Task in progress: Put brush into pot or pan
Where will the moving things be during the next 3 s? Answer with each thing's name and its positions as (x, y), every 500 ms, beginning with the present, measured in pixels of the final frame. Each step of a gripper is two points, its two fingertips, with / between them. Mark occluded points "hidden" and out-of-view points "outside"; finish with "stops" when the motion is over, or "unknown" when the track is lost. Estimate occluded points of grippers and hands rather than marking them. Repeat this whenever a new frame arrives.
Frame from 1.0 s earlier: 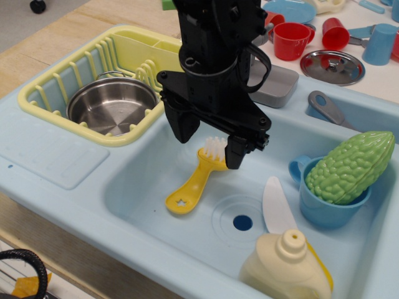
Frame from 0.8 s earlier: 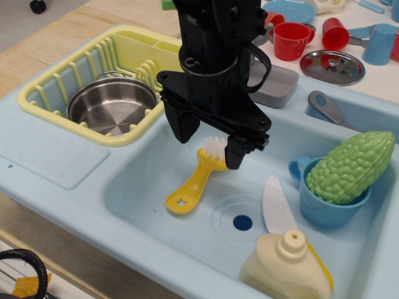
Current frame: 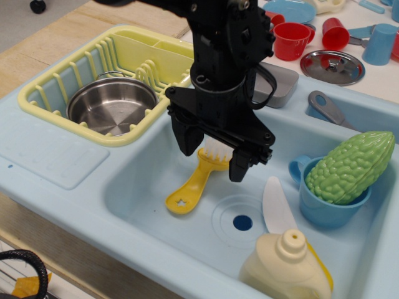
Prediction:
yellow dish brush: (199, 175) (201, 175) (210, 178) (209, 172) (210, 161) (191, 137) (168, 98)
black robot gripper: (188, 154)/(236, 181) (188, 164)/(234, 189) (190, 172)/(233, 195) (197, 175)/(232, 193) (204, 178)/(223, 188) (184, 154)/(205, 164) (162, 113)/(183, 125)

